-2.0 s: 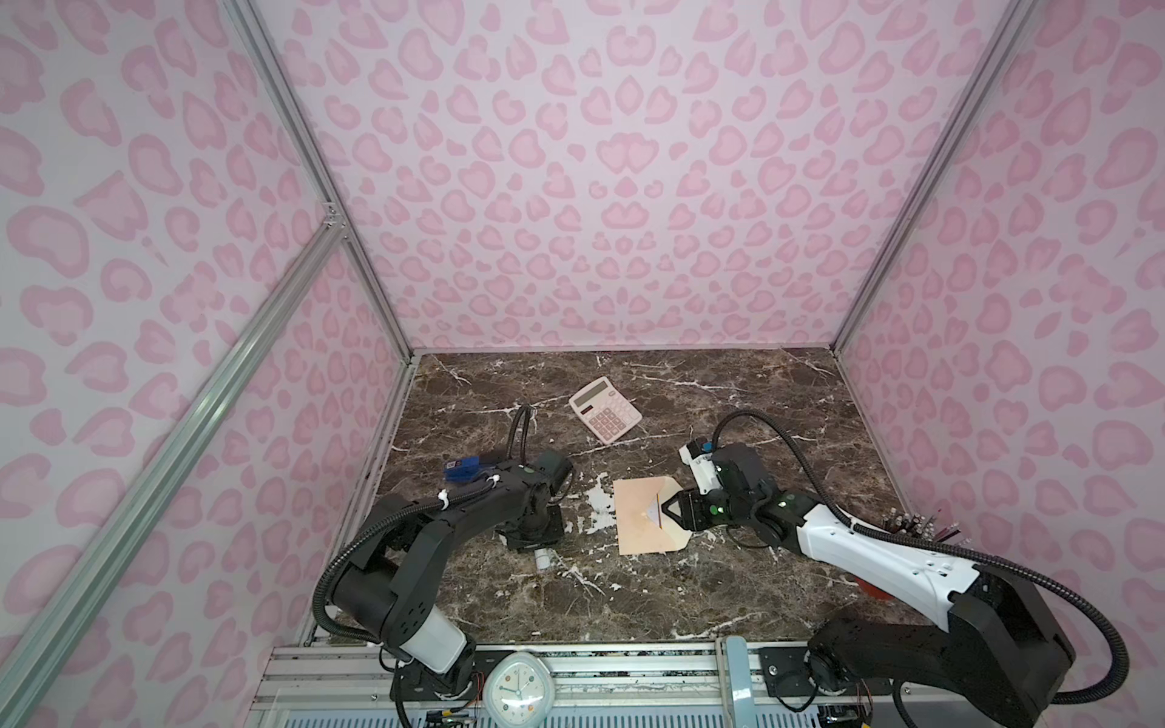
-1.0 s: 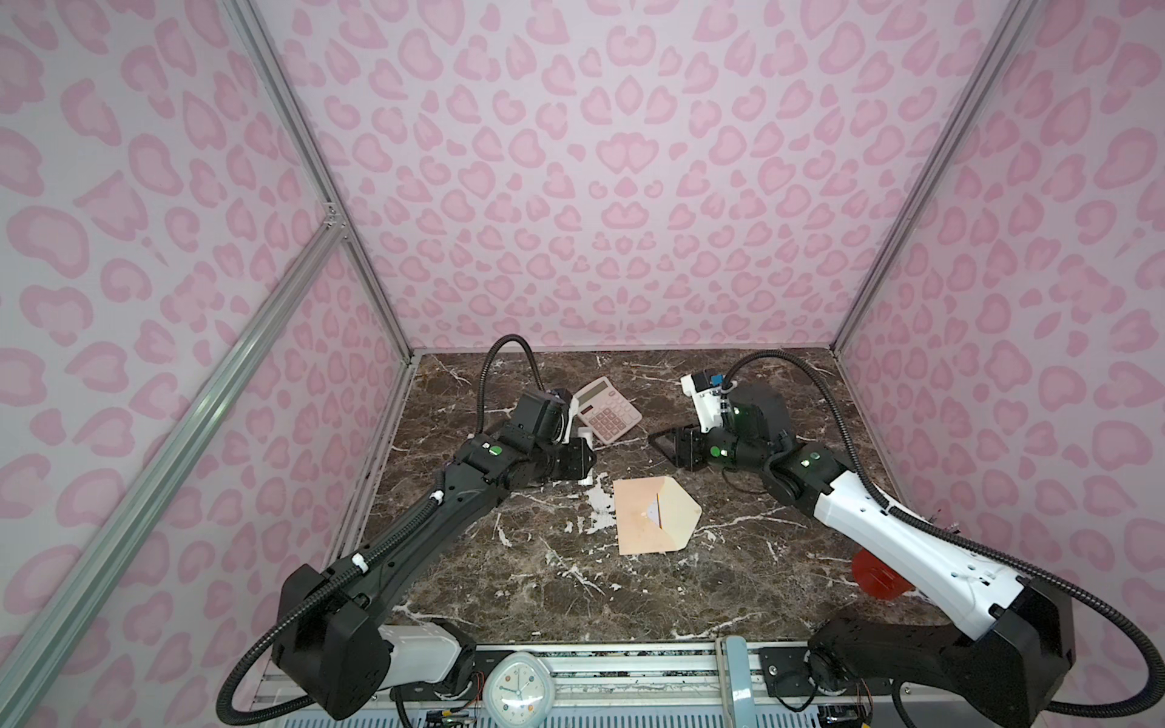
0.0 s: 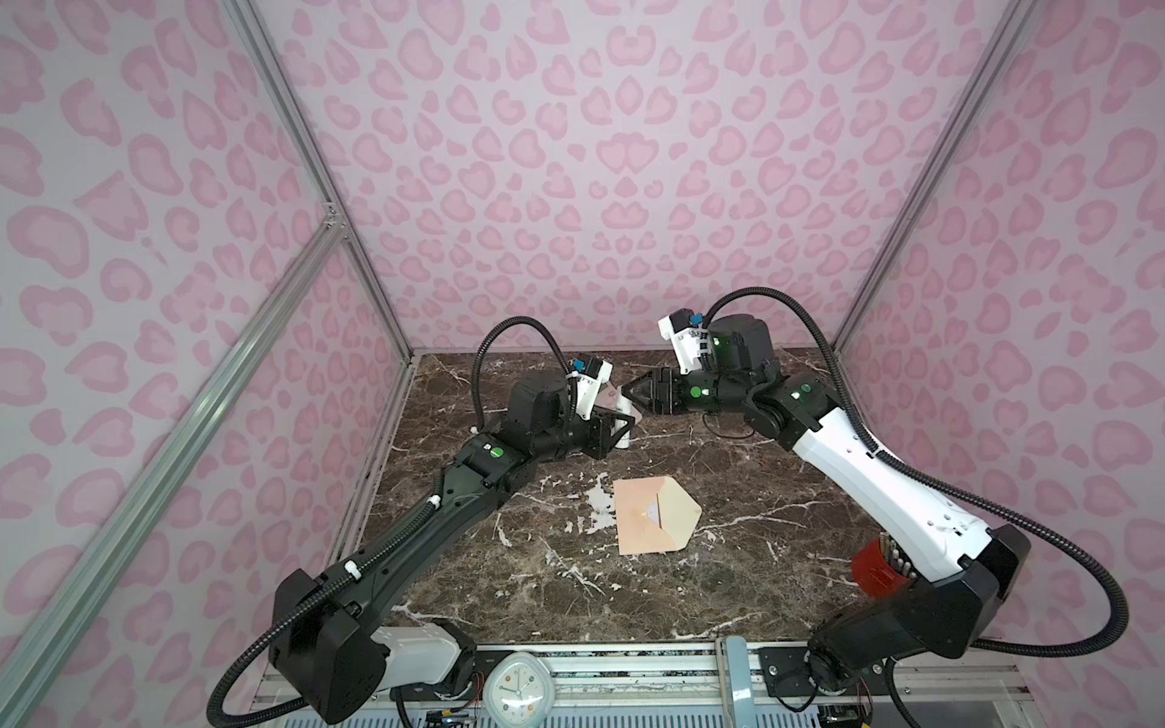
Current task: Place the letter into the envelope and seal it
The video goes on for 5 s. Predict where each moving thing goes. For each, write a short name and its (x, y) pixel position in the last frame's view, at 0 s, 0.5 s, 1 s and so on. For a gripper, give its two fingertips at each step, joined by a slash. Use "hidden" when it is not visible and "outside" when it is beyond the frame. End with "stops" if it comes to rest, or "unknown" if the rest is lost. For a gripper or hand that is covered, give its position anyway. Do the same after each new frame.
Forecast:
white glue stick: (624, 422) (626, 423) (628, 424) (630, 424) (630, 432) (623, 425) (615, 424) (610, 426) (612, 424) (614, 390) (616, 360)
translucent glue cap: (624, 402) (627, 403) (630, 404) (630, 396) (630, 376) (702, 432) (717, 464) (721, 473) (723, 477) hidden hidden
robot's left gripper: (623, 415)/(632, 419) (627, 417)/(636, 421) (628, 418)/(637, 422) (630, 416)/(639, 421) (630, 428)/(640, 432) (621, 419)/(631, 423) (615, 418)/(624, 422) (609, 420)/(619, 425) (610, 421)/(620, 426) (612, 418)/(622, 422) (613, 347)/(623, 348)
robot's right gripper: (623, 390)/(641, 389) (618, 392)/(633, 392) (620, 393)/(630, 392) (625, 390)/(632, 389) (625, 370)/(633, 369) (703, 435)/(711, 435) (715, 454)/(724, 454) (721, 458)/(730, 459) (718, 467)/(733, 469) (715, 449)/(736, 450) (654, 429)/(678, 416)

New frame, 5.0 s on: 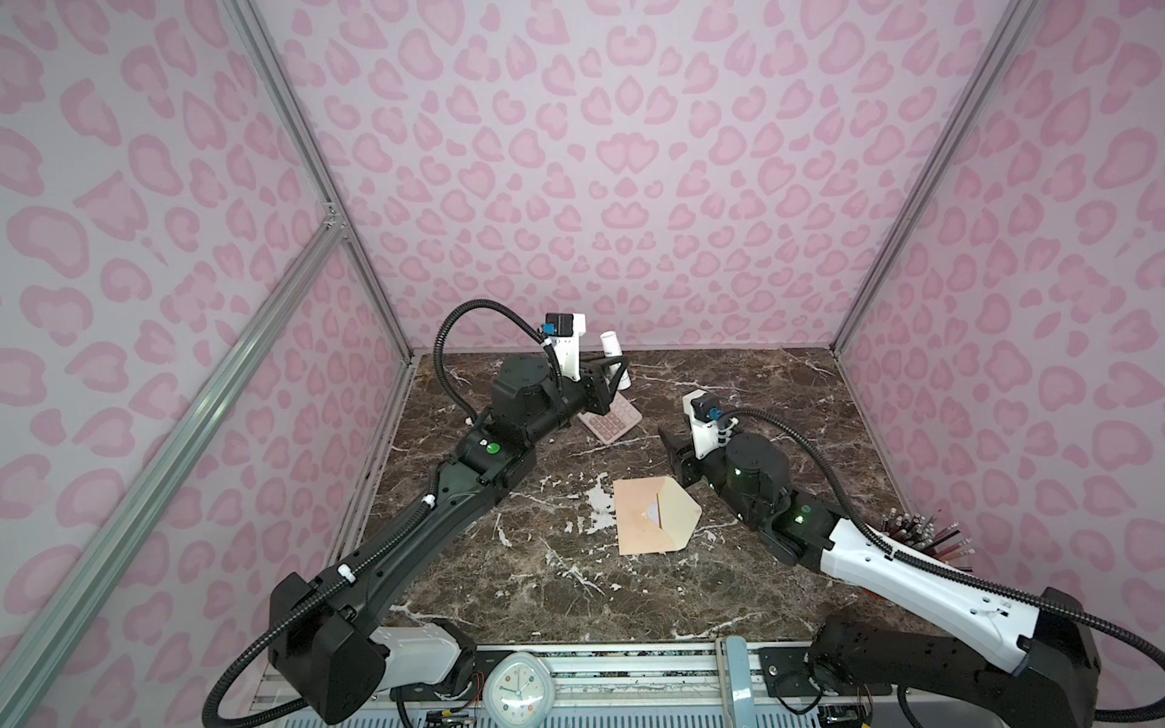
robot's left gripper: (611, 356)/(621, 358) (625, 342)/(635, 342) (629, 352)/(638, 353) (630, 354)/(639, 354) (629, 356)/(639, 356) (631, 356)/(640, 357) (635, 363)/(639, 366) (635, 369)/(638, 372) (606, 346)/(615, 347) stops
robot's right gripper: (662, 427)/(685, 416) (635, 404)/(662, 391) (637, 387)/(655, 379) (629, 386)/(647, 376) (632, 384)/(644, 377) (634, 382)/(645, 376) (637, 385)/(644, 379) (637, 388)/(642, 382) (628, 416)/(651, 392) (617, 387)/(644, 370) (610, 382)/(633, 367)

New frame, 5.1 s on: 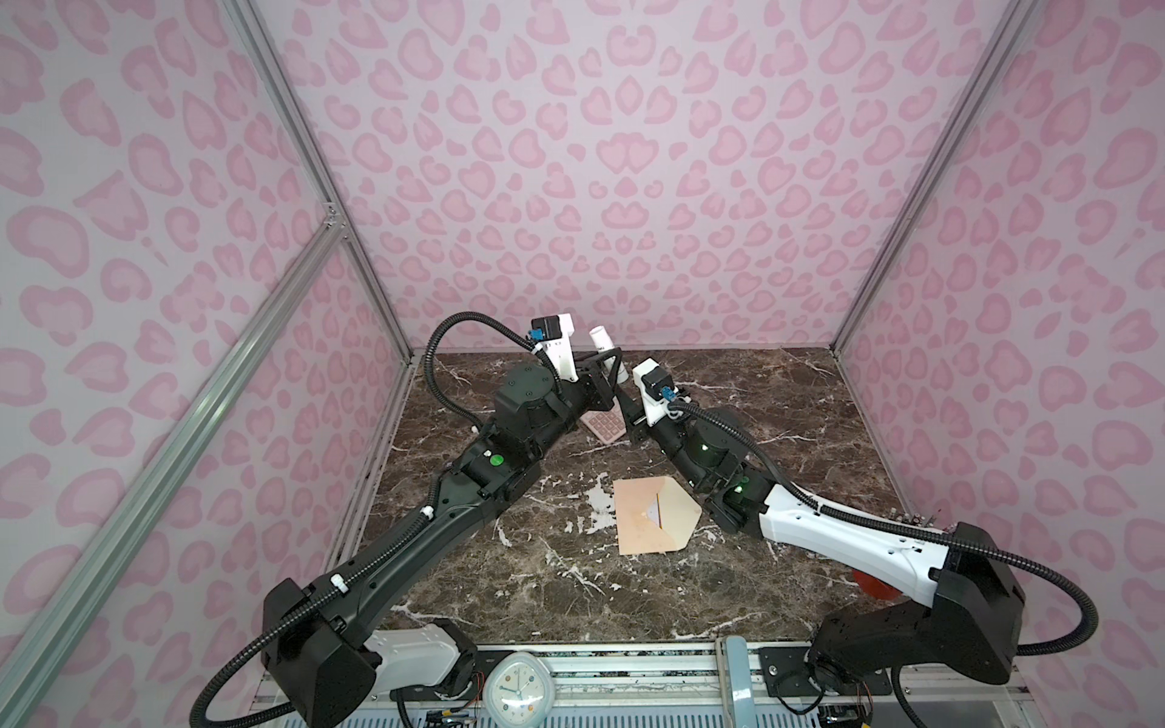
white glue stick: (608, 355) (610, 359) (610, 357) (615, 359) (620, 367) (626, 377) (626, 348) stops
robot's left gripper: (605, 351)/(615, 350) (606, 354)/(616, 353) (606, 354)/(616, 354) (611, 356)/(621, 356) (623, 371)/(628, 372) (629, 379)/(633, 382) (625, 346)/(631, 347) (625, 350)/(633, 349) stops
robot's right gripper: (611, 380)/(632, 367) (608, 385)/(623, 374) (610, 382)/(622, 375) (619, 383)/(628, 375) (638, 393)/(643, 388) (638, 400)/(641, 394) (637, 437)/(657, 414) (630, 402)/(656, 384) (626, 389)/(642, 378) (632, 384)/(645, 377) (634, 383)/(650, 374)

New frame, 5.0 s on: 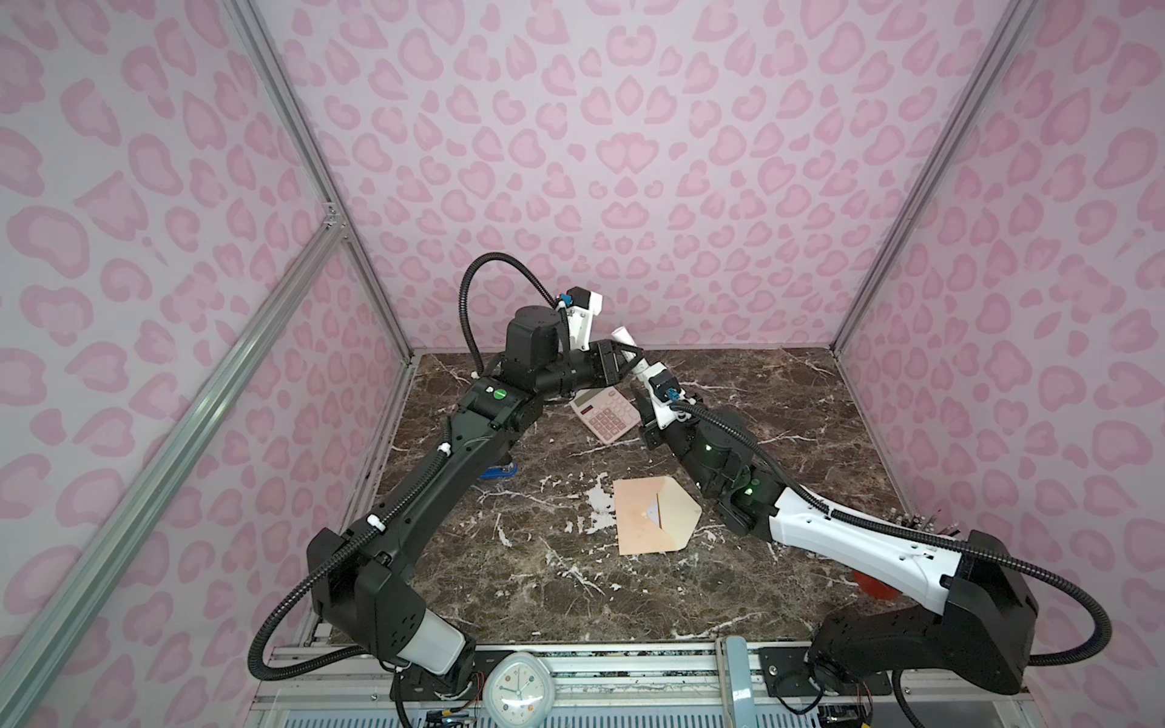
white glue stick: (633, 353) (635, 355) (635, 361) (635, 366) (635, 369) (634, 369) (633, 362) (636, 350) (628, 349) (612, 353) (608, 353)
robot's left gripper: (632, 354)/(640, 354) (633, 353)/(642, 352) (633, 361)/(642, 360) (636, 366)/(644, 365) (635, 367)/(643, 367) (635, 369)/(643, 368) (638, 365)/(646, 365) (641, 353)/(646, 356) (632, 356)/(637, 359) (608, 351)/(617, 352) (604, 352)/(613, 351)
robot's right gripper: (634, 383)/(650, 374) (634, 383)/(653, 373) (640, 388)/(661, 377) (636, 387)/(650, 378) (630, 394)/(647, 382) (637, 391)/(646, 385) (635, 388)/(644, 381) (629, 375)/(634, 371) (619, 400)/(634, 382) (614, 403)/(640, 384) (608, 389)/(631, 374)

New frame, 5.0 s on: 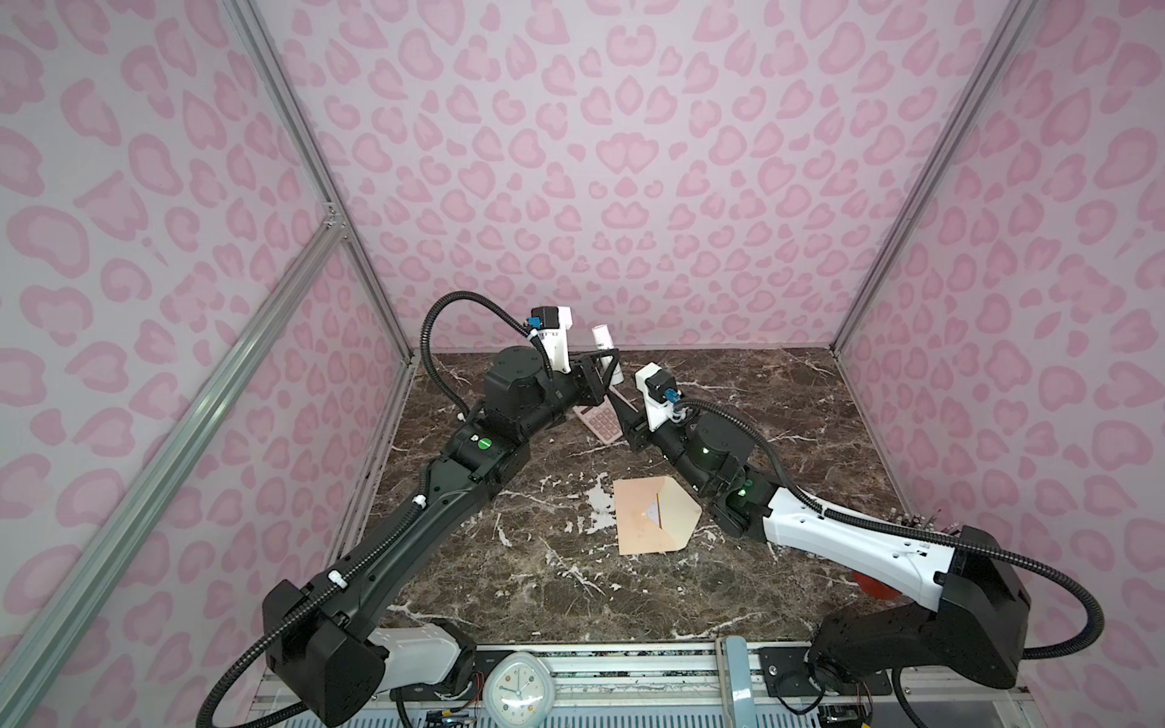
robot's right gripper: (608, 389)/(631, 374) (605, 385)/(623, 373) (608, 380)/(619, 373) (616, 377)/(625, 372) (626, 380)/(630, 376) (631, 379)/(637, 373) (608, 417)/(631, 394) (610, 386)/(635, 371) (614, 379)/(634, 368) stops

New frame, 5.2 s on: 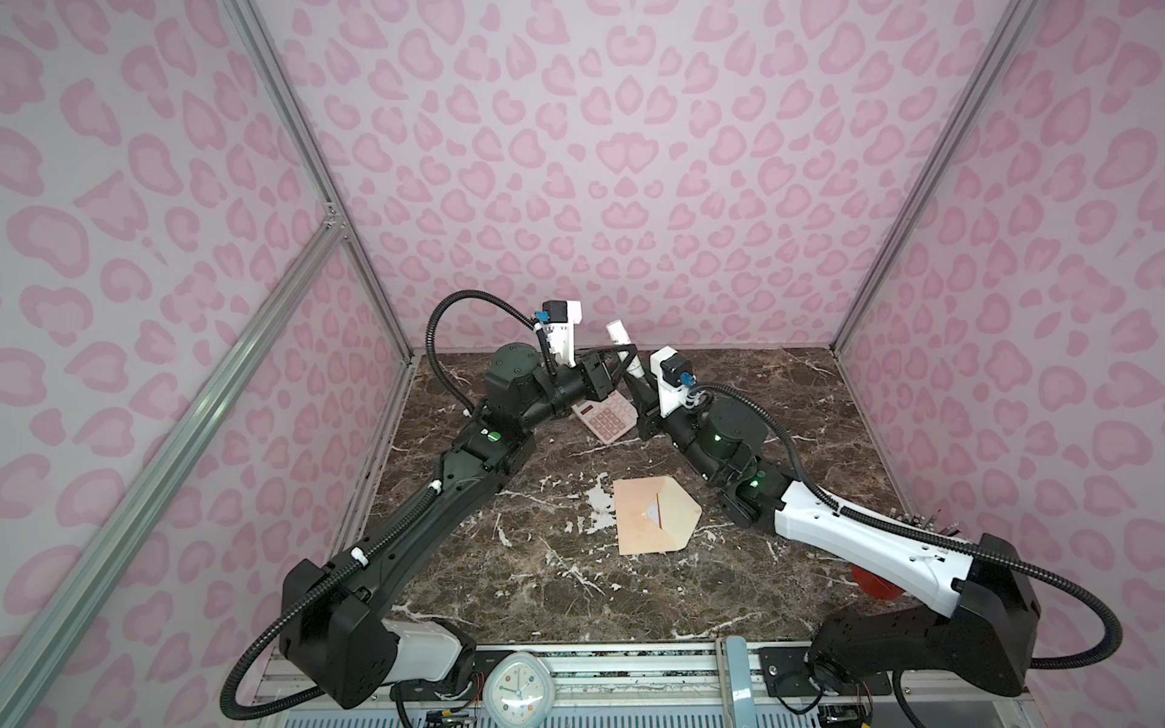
robot's right gripper: (626, 370)/(637, 364) (633, 365)/(638, 361) (630, 364)/(631, 364) (628, 405)/(646, 388) (621, 409)/(648, 387) (611, 385)/(635, 367) (609, 377)/(627, 363) (610, 375)/(621, 367) (615, 376)/(625, 369) (626, 382)/(631, 378) (623, 383)/(623, 382)

